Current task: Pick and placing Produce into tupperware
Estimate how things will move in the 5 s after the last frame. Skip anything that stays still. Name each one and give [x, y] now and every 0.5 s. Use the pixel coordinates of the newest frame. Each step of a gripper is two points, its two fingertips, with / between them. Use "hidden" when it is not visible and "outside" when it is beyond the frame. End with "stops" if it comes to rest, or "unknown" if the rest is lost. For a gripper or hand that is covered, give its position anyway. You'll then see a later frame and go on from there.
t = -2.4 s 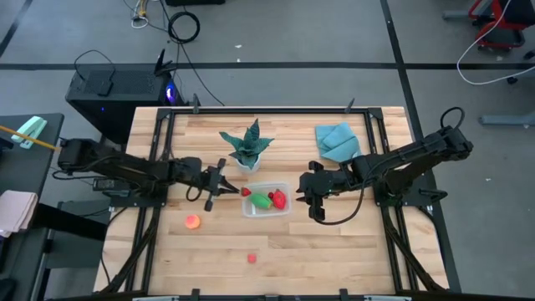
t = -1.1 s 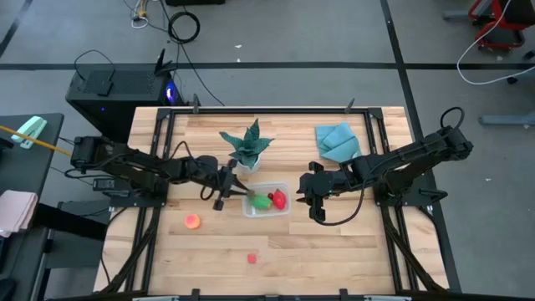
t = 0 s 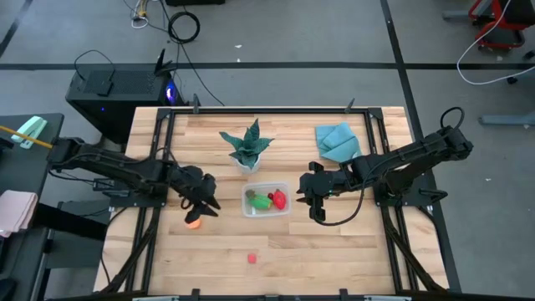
toy peach: [192, 222] hidden hidden [182, 225] [181, 221] [181, 222] hidden hidden [183, 222] hidden hidden
robot's left gripper: [220, 209]/[218, 216] [201, 222]/[198, 232] [199, 220]/[196, 230] [202, 216]/[198, 226] [209, 211]/[205, 223] [202, 203]/[200, 215] [190, 207]/[188, 222] [187, 211]/[185, 229] [182, 208]/[181, 226] [183, 211]/[183, 229] [184, 213]/[186, 230]

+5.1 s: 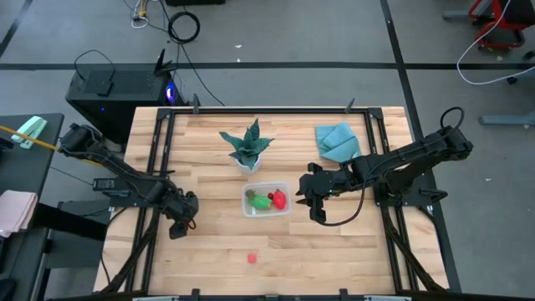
toy peach: hidden hidden hidden hidden hidden [221, 204] [244, 194] [254, 196] [255, 201] [252, 206] [252, 208]
robot's left gripper: [184, 213]/[186, 231] [182, 214]/[183, 232] [182, 216]/[183, 230] [182, 216]/[182, 230] [195, 215]/[193, 228] [228, 198]/[223, 212] [251, 181]/[248, 196] [261, 191]/[256, 205] [263, 196]/[257, 210] [264, 196]/[257, 211] [265, 197]/[259, 214]

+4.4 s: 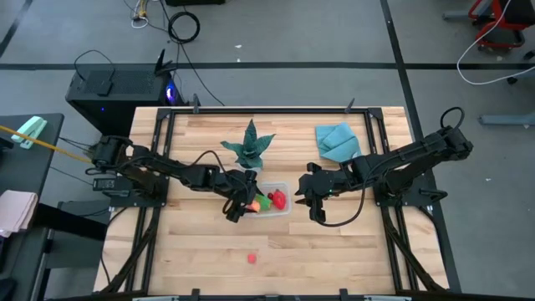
robot's left gripper: [263, 196]/[257, 211] [264, 196]/[258, 212] [261, 231]/[253, 246] [240, 251]/[232, 268] [243, 245]/[235, 261] [250, 250]/[238, 264] [254, 261]/[239, 272] [258, 255]/[244, 265] [259, 259]/[244, 268] [257, 261]/[244, 269] [261, 256]/[249, 267]

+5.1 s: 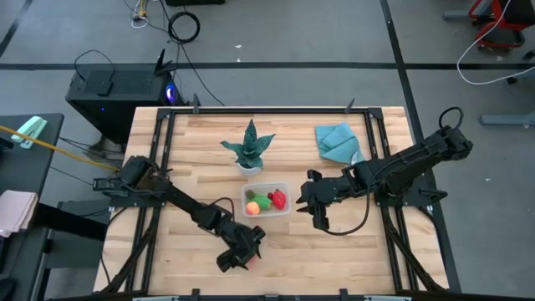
small pink-red toy fruit: [252, 258] [252, 258] [253, 260] [253, 260] [256, 259] [263, 244] [271, 222] [274, 207] [273, 202] [273, 206] [273, 209]
robot's left gripper: [260, 259]/[248, 269] [261, 255]/[251, 267] [258, 254]/[249, 266] [260, 256]/[251, 266] [259, 257]/[254, 263] [267, 250]/[262, 257] [277, 223]/[273, 231] [282, 199]/[278, 207] [278, 198]/[275, 207] [278, 197]/[274, 208] [286, 198]/[284, 211]
robot's right gripper: [298, 211]/[297, 203] [300, 219]/[299, 211] [300, 220]/[299, 212] [299, 220]/[298, 212] [300, 220]/[299, 212] [300, 220]/[299, 212] [300, 222]/[299, 214] [303, 227]/[301, 219] stops

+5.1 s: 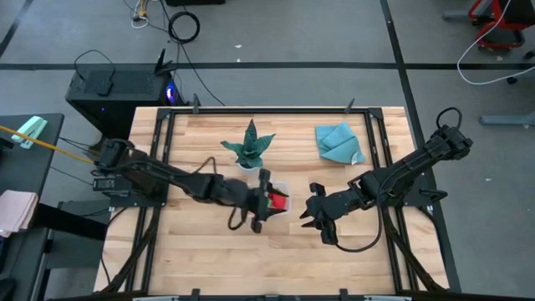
robot's left gripper: [288, 196]/[286, 209] [241, 168]/[239, 181] [196, 156]/[195, 164] [193, 155]/[193, 160] [171, 140]/[171, 142] [149, 144]/[149, 145] [161, 162]/[161, 163] [181, 178]/[181, 178] [201, 186]/[201, 186] [207, 176]/[207, 176] [208, 172]/[208, 173]

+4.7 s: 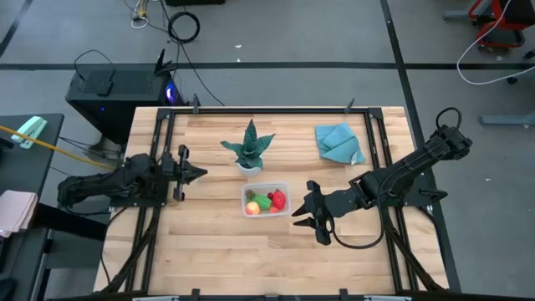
robot's right gripper: [294, 224]/[293, 216] [290, 228]/[288, 221] [319, 202]/[319, 202] [357, 187]/[357, 186] [359, 201]/[359, 201] [350, 200]/[350, 200] [341, 189]/[341, 189] [337, 180]/[337, 180] [333, 173]/[333, 173] stops

